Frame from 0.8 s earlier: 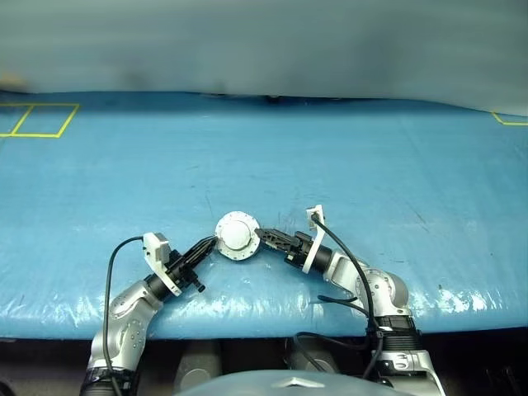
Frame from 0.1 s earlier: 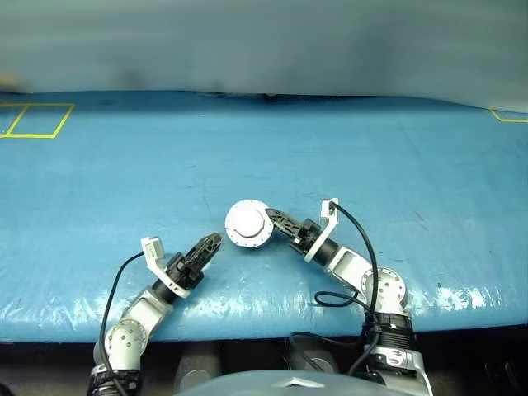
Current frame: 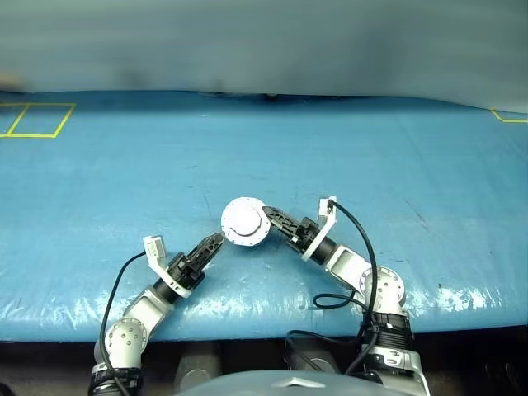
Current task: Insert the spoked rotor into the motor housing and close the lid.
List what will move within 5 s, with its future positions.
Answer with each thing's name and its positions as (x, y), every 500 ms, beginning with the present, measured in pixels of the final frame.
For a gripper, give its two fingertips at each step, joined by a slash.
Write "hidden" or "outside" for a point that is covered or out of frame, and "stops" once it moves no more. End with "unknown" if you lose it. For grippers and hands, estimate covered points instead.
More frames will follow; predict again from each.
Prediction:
round gray motor housing: (246, 222) (238, 225) (230, 229) (228, 229) (219, 214) (199, 189) (193, 177) stops
left gripper: (224, 233)/(219, 240) (225, 230)/(220, 238) (225, 227)/(221, 236) (228, 223)/(224, 232) (218, 207)/(216, 217) (198, 180)/(198, 192) (184, 167)/(186, 181) (179, 174)/(188, 188) (205, 183)/(230, 196) (221, 196)/(244, 217) (225, 202)/(246, 225)
right gripper: (262, 207)/(265, 215) (254, 210)/(258, 217) (246, 212)/(250, 220) (244, 210)/(248, 218) (255, 200)/(259, 210) (269, 195)/(274, 207) (275, 197)/(279, 210) (288, 196)/(284, 208) (317, 193)/(295, 202) (326, 188)/(301, 201) (330, 187)/(303, 205)

